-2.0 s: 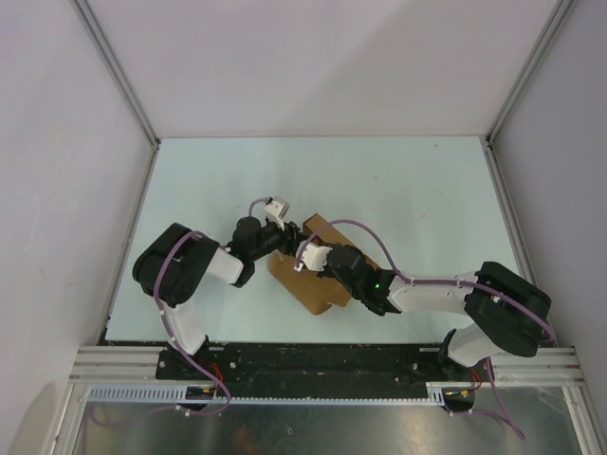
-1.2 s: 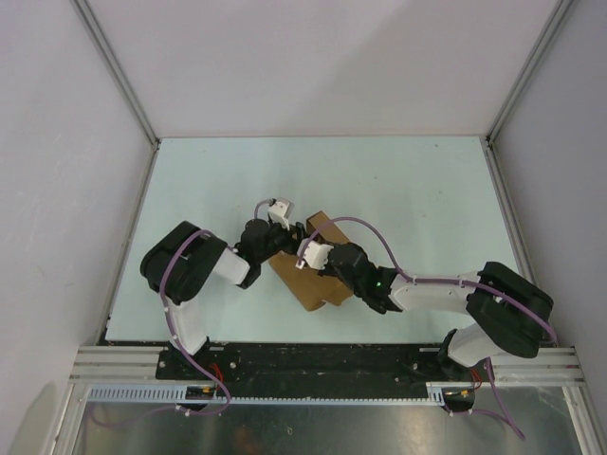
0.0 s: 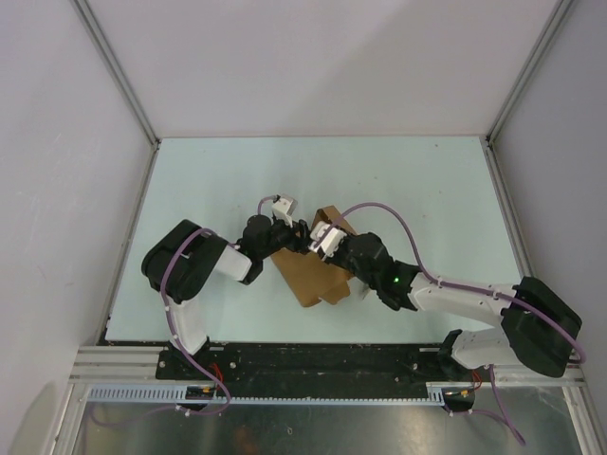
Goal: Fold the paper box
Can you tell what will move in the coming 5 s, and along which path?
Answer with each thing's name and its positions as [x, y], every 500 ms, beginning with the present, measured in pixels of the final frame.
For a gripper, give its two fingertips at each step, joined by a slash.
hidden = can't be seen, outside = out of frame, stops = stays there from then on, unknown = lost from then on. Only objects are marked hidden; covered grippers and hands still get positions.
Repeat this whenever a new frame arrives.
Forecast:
robot's left gripper: [305, 226]/[321, 235] [305, 226]/[321, 235] [305, 226]/[321, 235] [305, 226]/[321, 235] [308, 224]/[322, 232] [312, 225]/[321, 229] [306, 224]/[322, 231] [304, 221]/[319, 228] [309, 218]/[322, 226] stops
robot's right gripper: [329, 242]/[336, 233] [347, 210]/[358, 204] [344, 219]/[358, 215] [336, 228]/[351, 225] [334, 230]/[349, 226] [332, 232]/[347, 228] [332, 233]/[347, 228] [330, 234]/[345, 229] [332, 232]/[346, 227] stops

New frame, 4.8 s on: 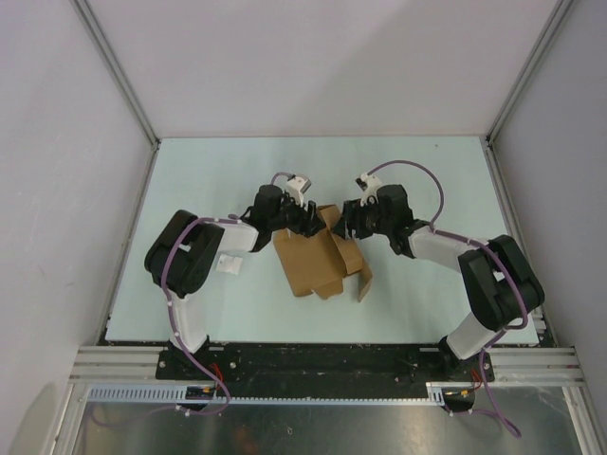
robot's left gripper: [311, 216]/[325, 224] [314, 211]/[328, 220] [314, 215]/[327, 223] [312, 214]/[324, 221] [305, 213]/[315, 218] [299, 205]/[308, 210] [303, 199]/[312, 203] [310, 208]/[319, 212] [315, 212]/[325, 217] stops
robot's right gripper: [333, 229]/[348, 225] [335, 224]/[348, 220] [335, 220]/[348, 216] [337, 216]/[351, 212] [337, 216]/[351, 212] [337, 216]/[350, 213] stops

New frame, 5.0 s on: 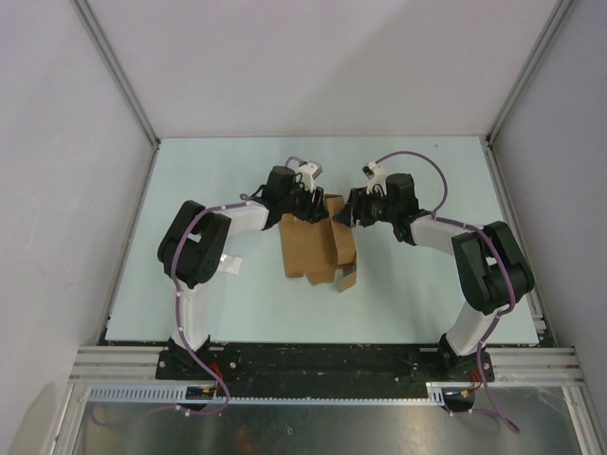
robot's left gripper: [316, 209]/[328, 215] [317, 208]/[330, 213] [320, 209]/[333, 212] [324, 212]/[337, 214] [324, 216]/[337, 218] [314, 222]/[327, 223] [309, 223]/[321, 225] [307, 224]/[319, 226] [307, 224]/[319, 225] [303, 222]/[315, 223] [297, 222]/[309, 223]
robot's right gripper: [334, 217]/[346, 214] [334, 218]/[346, 215] [335, 218]/[347, 215] [335, 218]/[347, 215] [336, 218]/[347, 215] [336, 218]/[351, 214] [338, 212]/[355, 208] [336, 215]/[356, 215] [338, 220]/[354, 220] [344, 208]/[359, 205] [359, 211]/[376, 210]

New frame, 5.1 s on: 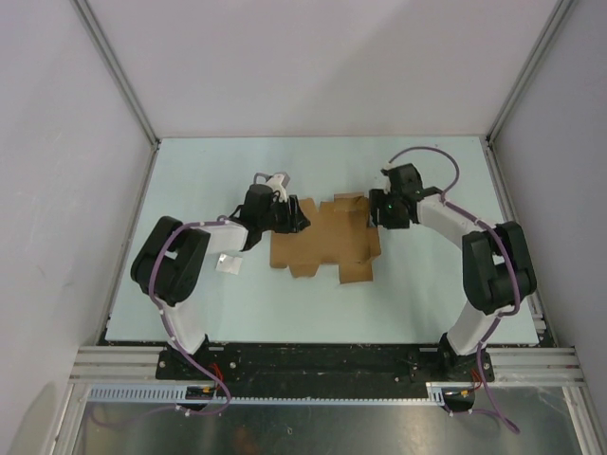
brown cardboard box blank: [326, 238] [326, 239] [325, 242] [350, 244] [366, 245] [362, 242] [357, 243] [354, 245] [353, 240] [351, 236] [349, 253]
robot's left gripper: [297, 222]/[309, 222] [297, 221]/[309, 221] [296, 218]/[307, 219] [277, 205]/[295, 205] [271, 200]/[290, 196] [262, 195]/[275, 188] [249, 194]/[271, 189] [264, 193]/[281, 194] [291, 204]/[306, 211] [301, 202]/[316, 210] [294, 232]/[309, 239]
robot's right gripper: [369, 225]/[387, 226] [367, 231]/[375, 233] [370, 232]/[370, 232] [378, 211]/[378, 211] [387, 203]/[387, 203] [380, 202]/[380, 202] [376, 204]/[376, 204] [373, 206]/[373, 206] [370, 197]/[370, 197] [361, 199]/[361, 199] [354, 216]/[354, 216]

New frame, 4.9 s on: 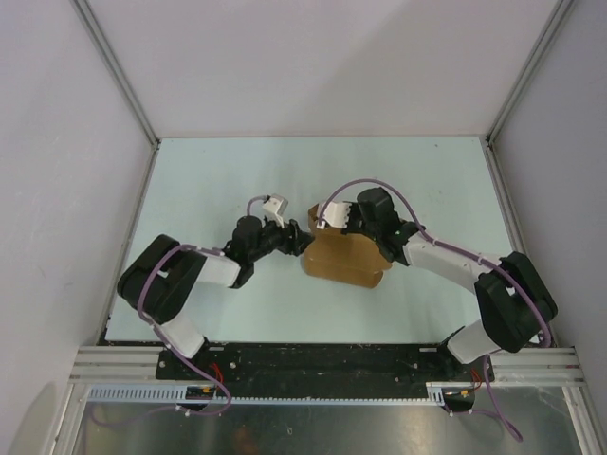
brown cardboard box blank: [349, 246] [347, 273] [344, 287] [344, 287] [345, 290] stops
robot's left gripper: [299, 228]/[314, 236] [284, 238]/[299, 246] [292, 247]/[305, 257] [290, 251]/[304, 262] [288, 262]/[304, 274] [290, 265]/[306, 279] [292, 262]/[307, 277] [304, 255]/[317, 271] [301, 261]/[314, 277] [304, 253]/[318, 269] [307, 252]/[321, 268]
robot's right gripper: [356, 209]/[356, 209] [355, 235]/[355, 235] [358, 244]/[358, 244] [356, 248]/[356, 248] [355, 254]/[355, 254] [354, 257]/[354, 257] [353, 260]/[353, 260] stops

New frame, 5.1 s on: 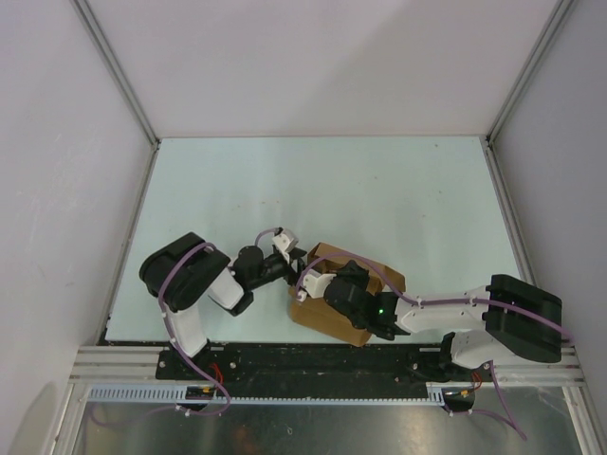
brown cardboard box blank: [344, 294] [343, 294] [343, 294] [342, 294] [340, 294] [340, 294] [339, 294] [337, 294] [336, 294] [333, 292] [329, 290]
robot's left gripper: [307, 252]/[321, 268] [310, 251]/[323, 263] [312, 252]/[321, 259] [311, 252]/[318, 256] [312, 253]/[313, 254] [311, 253]/[311, 253] [303, 249]/[314, 255] [289, 256]/[302, 263] [282, 258]/[296, 265] [280, 245]/[295, 252] [276, 231]/[294, 237]
robot's right gripper: [350, 262]/[350, 262] [348, 264]/[348, 264] [348, 264]/[348, 264] [346, 265]/[346, 265] [343, 266]/[343, 266] [341, 266]/[341, 266] [340, 268]/[340, 267] [337, 273]/[339, 268] [335, 277]/[338, 266] [328, 275]/[336, 257] [360, 251]/[379, 244]

